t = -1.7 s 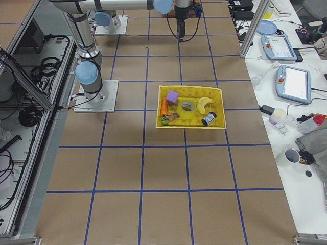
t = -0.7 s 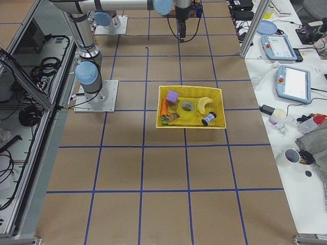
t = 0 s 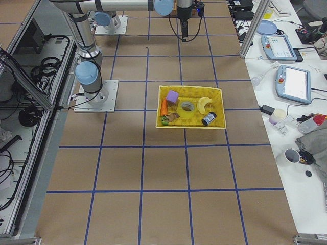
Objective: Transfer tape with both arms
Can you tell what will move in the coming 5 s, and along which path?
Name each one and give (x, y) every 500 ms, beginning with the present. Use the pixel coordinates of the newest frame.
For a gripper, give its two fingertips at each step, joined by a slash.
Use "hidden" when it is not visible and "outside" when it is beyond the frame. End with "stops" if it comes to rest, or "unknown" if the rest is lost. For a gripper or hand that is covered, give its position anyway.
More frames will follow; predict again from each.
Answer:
yellow tape roll: (186, 109) (186, 109) (186, 109) (186, 109) (186, 109) (186, 109) (186, 109) (186, 109) (187, 108) (194, 91) (200, 73)
left gripper: (184, 40)/(184, 36) (184, 40)/(184, 36) (184, 40)/(184, 36) (187, 46)/(187, 42) (193, 60)/(193, 56) (199, 94)/(198, 90) (197, 103)/(196, 99) (195, 109)/(193, 106) (194, 114)/(192, 111) (200, 96)/(198, 93) (206, 78)/(204, 75)

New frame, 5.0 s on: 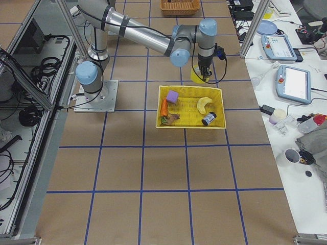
yellow tape roll: (200, 75) (202, 62) (203, 50) (202, 52) stops
left gripper: (206, 79)/(204, 76) (206, 67)/(205, 64) (206, 55)/(206, 53) (205, 57)/(205, 54) (204, 55)/(204, 52) (203, 51)/(203, 48) (202, 47)/(202, 43) (193, 42)/(193, 38) (185, 41)/(185, 37) (182, 40)/(182, 36) (179, 39)/(179, 35)

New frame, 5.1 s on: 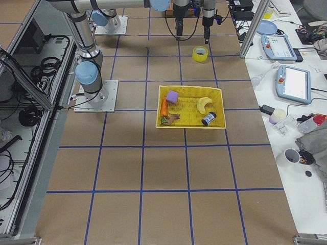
yellow tape roll: (200, 54) (200, 54) (200, 47) (201, 34) (201, 21) hidden hidden hidden hidden hidden (173, 6)
right gripper: (206, 43)/(206, 40) (203, 50)/(203, 46) (202, 45)/(202, 42) (201, 32)/(201, 29) (201, 19)/(201, 17) outside outside outside outside outside outside

